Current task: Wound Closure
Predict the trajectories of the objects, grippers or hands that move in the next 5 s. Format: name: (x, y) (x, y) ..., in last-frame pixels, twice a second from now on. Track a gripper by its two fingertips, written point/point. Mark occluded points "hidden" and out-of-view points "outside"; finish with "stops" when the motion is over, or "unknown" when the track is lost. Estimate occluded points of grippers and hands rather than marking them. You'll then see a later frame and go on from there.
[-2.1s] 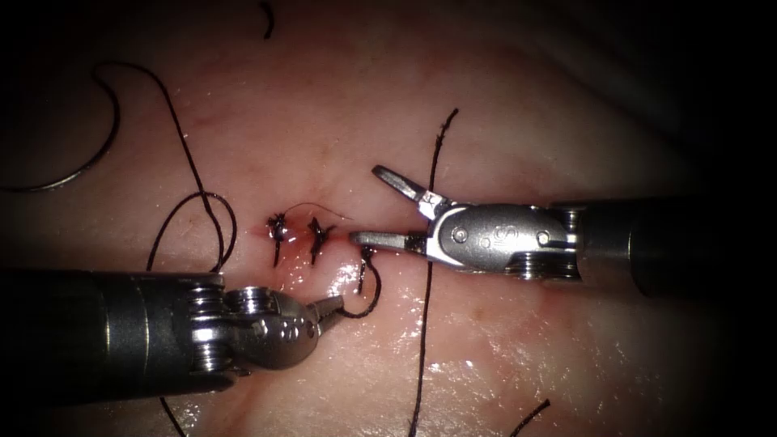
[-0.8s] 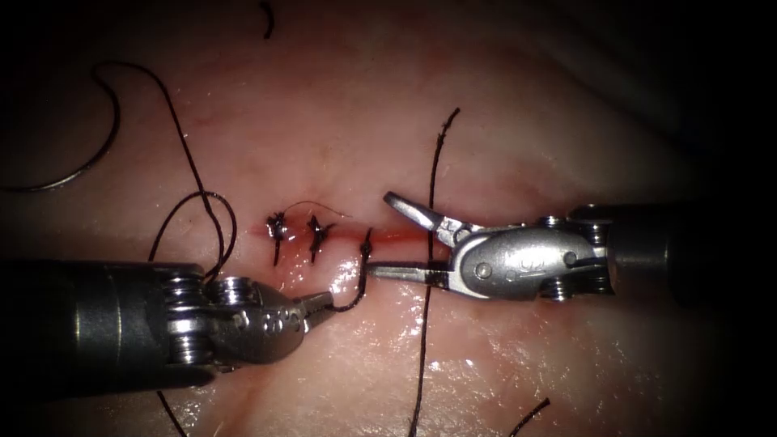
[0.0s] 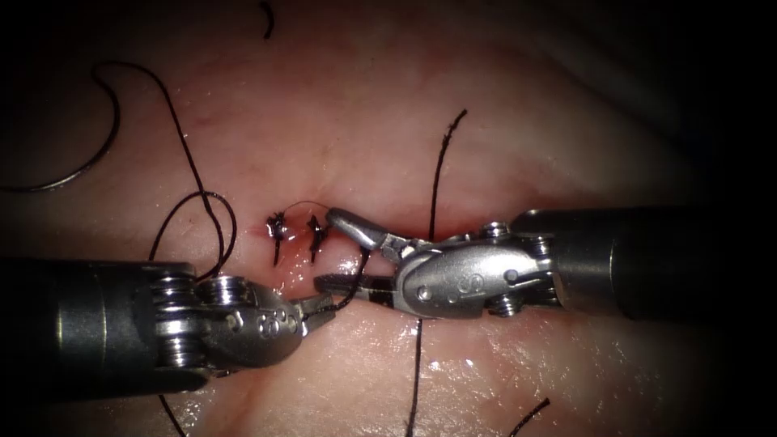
short black suture tail: (347, 290) (346, 293) (340, 295) (336, 295) (332, 294) (349, 302) (385, 315) (498, 316) (559, 327) (552, 319) (499, 307)
left gripper: (330, 300)/(334, 313) (330, 300)/(334, 314) (329, 303)/(334, 318) (329, 303)/(335, 318) (330, 304)/(336, 318) (340, 312)/(345, 326) (365, 326)/(368, 342) (475, 325)/(478, 341) (535, 340)/(537, 352) (531, 334)/(541, 396) (455, 323)/(467, 379)
right gripper: (329, 215)/(314, 283) (308, 214)/(295, 278) (299, 206)/(287, 269) (292, 212)/(282, 255) (282, 223)/(279, 236) (330, 204)/(318, 231) (447, 155)/(413, 217) (556, 147)/(516, 211) (592, 145)/(550, 207) (593, 143)/(550, 205) (578, 149)/(535, 211)

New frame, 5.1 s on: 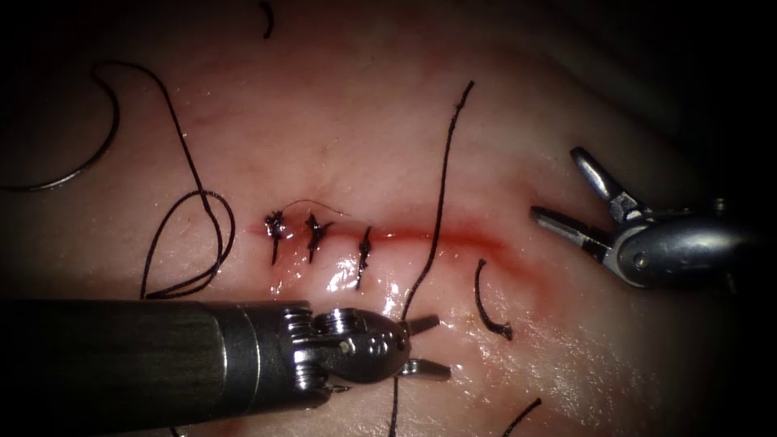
left gripper: (437, 320)/(449, 373) (453, 302)/(477, 408) (437, 295)/(448, 378) (366, 264)/(375, 338) (270, 226)/(280, 303) (172, 185)/(190, 278) (97, 142)/(128, 244) (44, 119)/(77, 214) (32, 128)/(61, 220) (42, 140)/(62, 233) (61, 157)/(67, 233)
right gripper: (574, 151)/(532, 212) (568, 158)/(526, 217) (563, 155)/(518, 217) (558, 158)/(511, 224) (550, 166)/(505, 234) (542, 175)/(500, 245) (535, 181)/(494, 252) (527, 184)/(486, 257) (522, 189)/(481, 261) (514, 195)/(474, 265) (514, 195)/(473, 265)

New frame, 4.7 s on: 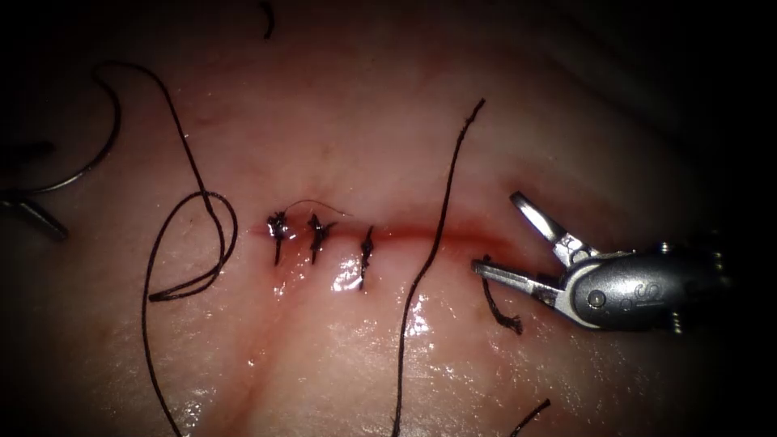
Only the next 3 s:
curved suture needle: (81, 149) (85, 151) (83, 137) (72, 109) (154, 93) (263, 103) (310, 123)
long looped black thread: (183, 240) (186, 240) (186, 238) (183, 232) (199, 228) (220, 226) (232, 226)
left gripper: (52, 147)/(66, 235) (67, 164)/(68, 232) (70, 187)/(70, 200) (57, 161)/(58, 175) (130, 172)/(134, 188) (239, 188)/(242, 205) (286, 211)/(288, 232)
right gripper: (514, 195)/(474, 265) (514, 195)/(472, 266) (510, 197)/(469, 266) (510, 198)/(470, 267) (506, 211)/(471, 283) (518, 222)/(487, 296) (533, 215)/(501, 290)

